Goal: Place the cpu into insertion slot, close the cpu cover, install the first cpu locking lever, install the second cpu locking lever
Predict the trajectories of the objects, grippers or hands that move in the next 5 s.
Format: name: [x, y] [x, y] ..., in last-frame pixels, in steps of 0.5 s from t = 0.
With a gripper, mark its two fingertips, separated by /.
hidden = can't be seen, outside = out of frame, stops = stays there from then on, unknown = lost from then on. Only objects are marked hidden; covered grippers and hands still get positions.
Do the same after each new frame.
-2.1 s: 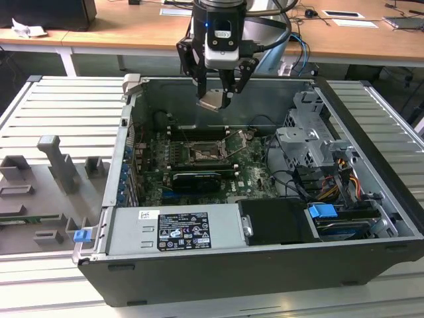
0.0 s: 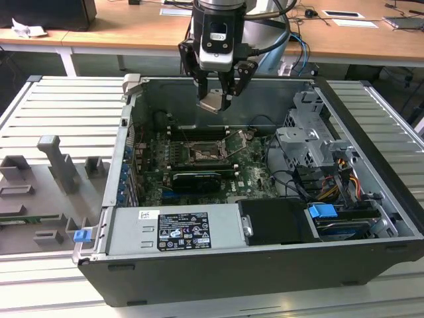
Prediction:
silver CPU chip: [213, 101] [213, 102] [213, 103] [213, 104] [213, 104] [213, 105] [213, 106] [213, 107] stops
gripper: [224, 112]/[204, 103] [223, 112]/[204, 103] [223, 113]/[204, 104] [223, 114]/[204, 104] [223, 115]/[205, 105] [223, 117]/[206, 106] [223, 118]/[206, 107] [223, 119]/[206, 108] [223, 119]/[206, 108] stops

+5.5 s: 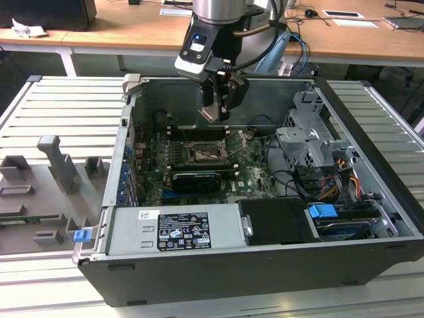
silver CPU chip: [213, 111] [213, 113] [213, 114] [213, 115] [213, 117] [212, 118] [212, 120] [212, 121] stops
gripper: [222, 123]/[209, 111] [221, 125]/[209, 113] [221, 127]/[209, 114] [221, 128]/[208, 115] [221, 129]/[209, 116] [221, 130]/[209, 117] [220, 132]/[209, 118] [220, 133]/[209, 120] stops

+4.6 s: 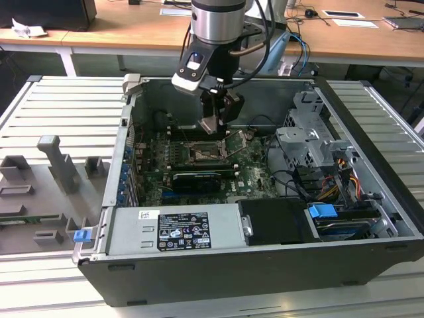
silver CPU chip: [212, 123] [212, 124] [212, 125] [211, 127] [211, 127] [211, 128] [211, 129] [211, 130] stops
gripper: [220, 135]/[209, 122] [220, 136]/[208, 123] [220, 137]/[208, 123] [219, 138]/[209, 125] [219, 139]/[209, 125] [218, 140]/[210, 126] [218, 141]/[210, 127] [218, 142]/[211, 127] stops

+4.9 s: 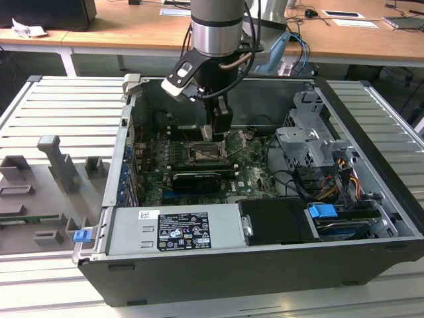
silver CPU chip: [211, 133] [211, 133] [211, 134] [211, 136] [210, 137] [210, 138] [209, 140] stops
gripper: [217, 144]/[212, 130] [217, 145]/[212, 130] [216, 146]/[212, 132] [216, 148]/[212, 133] [216, 148]/[211, 134] [215, 150]/[211, 135] [214, 152]/[210, 138] stops

